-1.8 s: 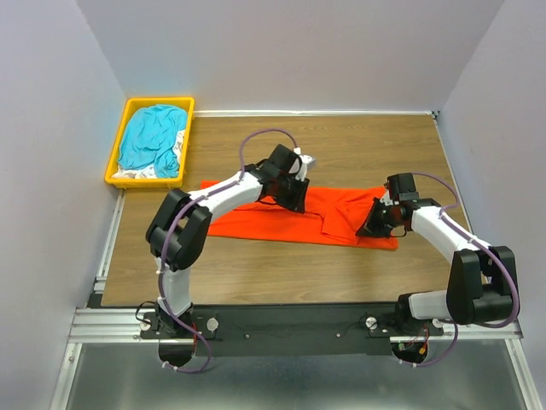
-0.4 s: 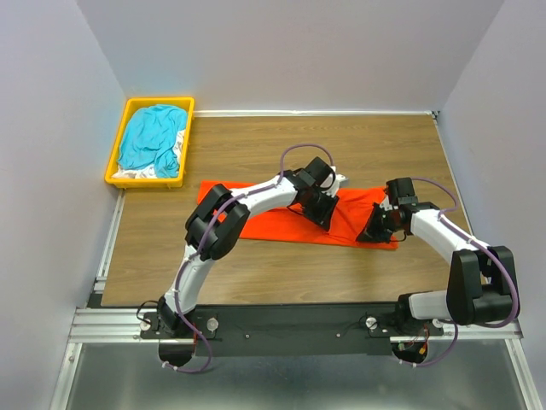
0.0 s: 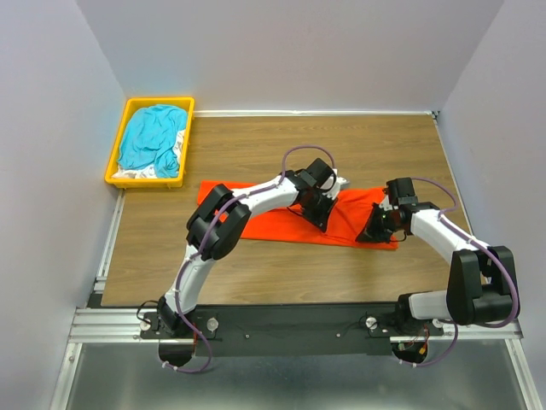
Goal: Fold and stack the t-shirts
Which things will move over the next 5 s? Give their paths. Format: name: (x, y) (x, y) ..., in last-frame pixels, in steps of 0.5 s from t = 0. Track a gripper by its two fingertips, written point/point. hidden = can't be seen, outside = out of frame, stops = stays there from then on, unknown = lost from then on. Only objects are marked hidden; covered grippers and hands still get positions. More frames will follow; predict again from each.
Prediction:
robot's left gripper: (325, 230)/(325, 230) (314, 226)/(314, 226) (325, 200)/(325, 200) (322, 207)/(322, 207) (313, 205)/(317, 206) (295, 187)/(301, 188) (284, 197)/(290, 198) (278, 204)/(284, 205) (276, 205)/(282, 207) (278, 197)/(284, 199) (318, 186)/(324, 189)
robot's right gripper: (357, 239)/(357, 239) (352, 244)/(352, 244) (353, 219)/(353, 219) (358, 205)/(358, 205) (363, 202)/(363, 202) (365, 199)/(373, 202) (344, 192)/(347, 192) (330, 207)/(333, 207) (335, 187)/(336, 187) (351, 193)/(358, 194) (357, 216)/(364, 219)

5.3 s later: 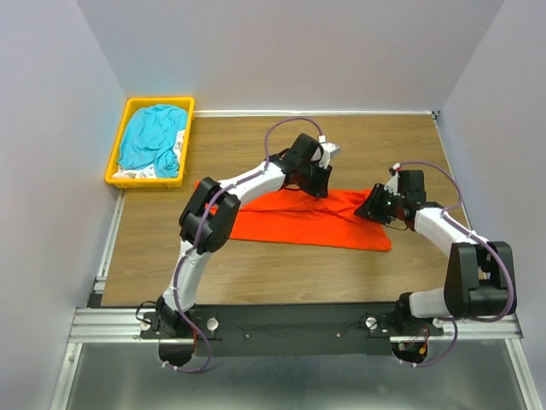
orange t-shirt: (289, 216) (289, 216) (289, 216) (289, 216) (289, 216) (289, 216) (293, 208) (301, 204) (307, 207) (310, 209) (312, 212)
robot's left gripper: (322, 193)/(328, 196) (324, 197)/(329, 200) (322, 202)/(327, 204) (321, 202)/(327, 204) (320, 181)/(327, 184) (258, 201)/(265, 203) (256, 201)/(263, 203) (281, 221)/(288, 223) (259, 188)/(274, 190) (220, 199)/(248, 199) (224, 216)/(249, 214)
robot's right gripper: (355, 212)/(361, 215) (356, 217)/(361, 220) (360, 222)/(360, 222) (370, 223)/(370, 223) (366, 218)/(373, 222) (366, 230)/(374, 236) (365, 169)/(372, 174) (346, 133)/(354, 138) (345, 135)/(356, 141) (269, 234)/(279, 234) (291, 262)/(302, 261)

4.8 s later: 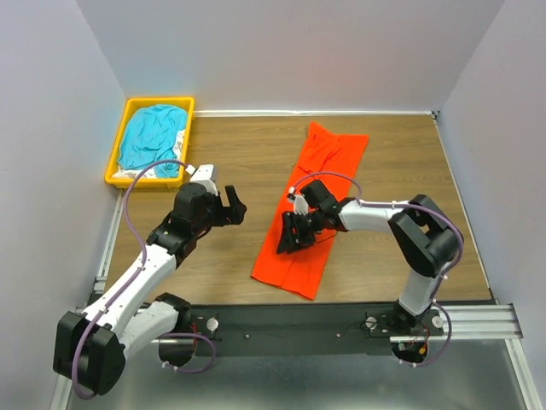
orange t-shirt: (311, 211) (313, 213) (316, 216) (318, 217) (318, 208) (319, 195) stops
robot's left gripper: (220, 208)/(246, 207) (246, 230)/(270, 230) (258, 237)/(283, 236) (252, 226)/(277, 227) (243, 221)/(268, 222) (245, 224)/(269, 226) (257, 247)/(280, 250) (263, 254)/(284, 258) (266, 255)/(287, 260) (270, 257)/(287, 262) (273, 260)/(284, 264)
robot's right gripper: (278, 253)/(288, 253) (304, 252)/(316, 251) (331, 214)/(342, 215) (313, 194)/(327, 196) (317, 182)/(326, 183) (325, 181)/(337, 182) (343, 259)/(354, 262) (335, 267)/(346, 271) (334, 273)/(341, 275) (341, 274)/(341, 274) (341, 274)/(341, 274)

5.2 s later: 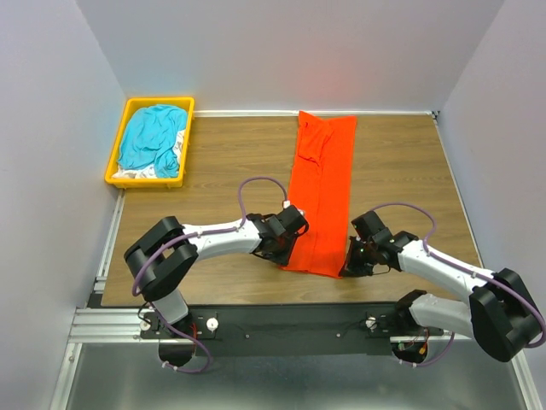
orange t-shirt: (319, 195) (316, 202) (314, 205) (316, 187) (316, 177) (316, 176) (315, 175) (315, 175) (314, 174) (305, 187) (305, 187)
robot's left gripper: (278, 262)/(286, 265) (285, 268)/(285, 268) (285, 266)/(285, 266) (284, 194)/(284, 194) (288, 172)/(288, 172) (287, 178)/(287, 178) (272, 179)/(281, 179) (286, 206)/(287, 207) (284, 212)/(285, 212) (273, 225)/(276, 226) (274, 220)/(276, 220)
robot's right gripper: (341, 274)/(341, 274) (341, 274)/(341, 274) (339, 258)/(339, 258) (344, 197)/(344, 197) (349, 180)/(349, 180) (346, 183)/(346, 183) (343, 170)/(348, 171) (312, 186)/(314, 186) (311, 173)/(313, 173) (320, 164)/(322, 164) (311, 226)/(313, 228)

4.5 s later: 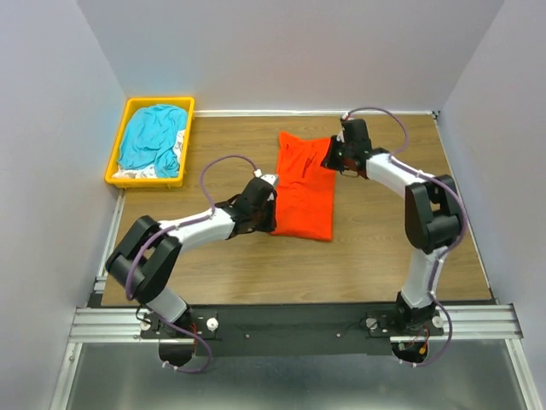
robot's left gripper: (273, 225)/(276, 226) (274, 221)/(276, 220) (265, 230)/(267, 230) (233, 204)/(255, 199) (218, 205)/(243, 198) (234, 208)/(258, 204) (261, 187)/(280, 186) (290, 178)/(296, 178) (279, 183)/(284, 182) (262, 174)/(282, 173) (251, 214)/(273, 215)
robot's right gripper: (320, 164)/(322, 165) (311, 226)/(313, 228) (318, 233)/(320, 235) (281, 223)/(285, 226) (282, 228)/(286, 233) (310, 229)/(314, 236) (312, 198)/(316, 205) (318, 177)/(323, 186) (328, 175)/(332, 184) (338, 185)/(352, 191) (330, 227)/(343, 229)

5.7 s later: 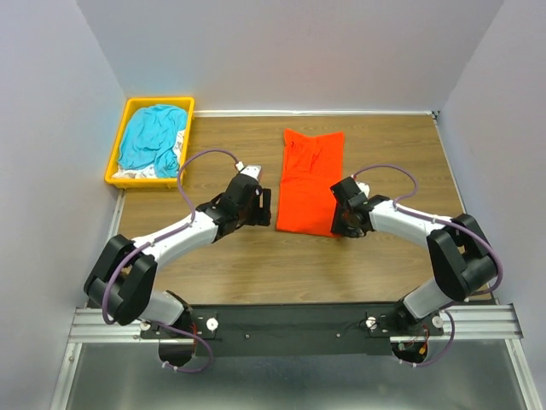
orange t-shirt: (311, 184) (311, 184) (311, 184) (311, 184) (311, 187) (307, 204) (303, 220) (303, 216) (305, 205) (304, 201) (303, 198)
robot's left gripper: (248, 214)/(271, 215) (254, 215)/(277, 218) (266, 219)/(281, 223) (269, 226)/(284, 230) (283, 228)/(284, 228) (268, 262)/(268, 262) (266, 238)/(266, 238) (274, 196)/(274, 196) (272, 183)/(272, 183) (268, 178)/(268, 178) (256, 181)/(272, 181)
robot's right gripper: (334, 231)/(345, 234) (338, 233)/(338, 233) (338, 233)/(338, 233) (337, 233)/(337, 233) (338, 233)/(338, 233) (332, 266)/(332, 266) (334, 243)/(334, 243) (340, 201)/(340, 201) (333, 179)/(333, 179) (327, 173)/(327, 173) (324, 174)/(336, 175)

